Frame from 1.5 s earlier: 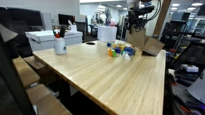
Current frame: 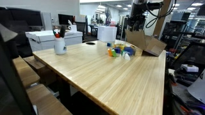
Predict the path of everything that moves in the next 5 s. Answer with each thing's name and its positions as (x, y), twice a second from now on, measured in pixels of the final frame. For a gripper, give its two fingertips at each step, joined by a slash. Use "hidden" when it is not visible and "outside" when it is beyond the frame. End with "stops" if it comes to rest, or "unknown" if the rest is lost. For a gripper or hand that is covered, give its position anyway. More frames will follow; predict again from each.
brown cardboard box: (146, 42) (146, 42) (146, 42) (146, 41) (148, 40) (152, 38) (153, 36) (153, 34) (154, 34) (156, 34) (156, 32)
gripper: (136, 30)/(131, 31) (138, 29)/(130, 31) (136, 31)/(132, 32) (135, 32)/(134, 32) (138, 28)/(138, 28) (145, 25)/(144, 25) (148, 21)/(148, 21) (150, 17)/(150, 17) (154, 16)/(153, 16) (155, 16)/(155, 16) (154, 14)/(154, 14)

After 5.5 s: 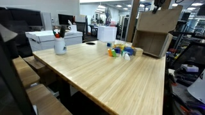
brown cardboard box: (155, 32) (156, 34) (155, 34) (155, 34) (155, 34) (155, 34) (155, 34) (154, 35) (152, 38) (150, 43) (150, 45)
gripper: (154, 14)/(153, 13) (154, 14)/(152, 13) (154, 12)/(148, 11) (155, 12)/(146, 10) (157, 10)/(149, 9) (164, 3)/(156, 2) outside stops

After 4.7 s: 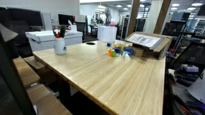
gripper: outside outside outside outside outside (159, 11)/(152, 12) (159, 15)/(152, 16) (159, 15)/(152, 16) (158, 16)/(152, 15) (155, 23)/(150, 21) (153, 32)/(148, 31)

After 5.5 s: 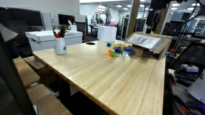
gripper: (153, 32)/(148, 34) (155, 29)/(150, 33) (160, 26)/(155, 31) (164, 32)/(158, 38) (164, 31)/(158, 37) (164, 27)/(158, 33) (166, 18)/(159, 20) (159, 12)/(154, 12) (153, 11)/(150, 11) (148, 14)/(145, 15) (147, 19)/(145, 20)

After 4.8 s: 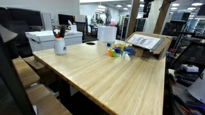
brown cardboard box: (150, 45) (150, 45) (150, 45) (150, 45) (150, 45) (149, 45) (149, 45) (147, 44) (145, 44) (144, 43) (143, 41)
gripper: (147, 18)/(144, 18) (149, 22)/(147, 23) (151, 26)/(148, 27) (151, 29)/(148, 30) (152, 31)/(149, 32) (150, 31)/(147, 32) (148, 31)/(145, 32) (145, 31)/(143, 32) (143, 31)/(140, 32) (140, 31)/(137, 32) (136, 29)/(133, 31)

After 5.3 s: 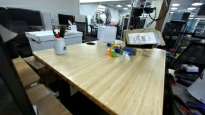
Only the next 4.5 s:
gripper: (134, 29)/(131, 31) (133, 30)/(128, 31) (134, 30)/(128, 32) (137, 30)/(128, 32) (139, 30)/(130, 32) (139, 30)/(130, 32) (139, 30)/(130, 32) (138, 28)/(129, 29) (141, 25)/(134, 26) (143, 30)/(138, 30)

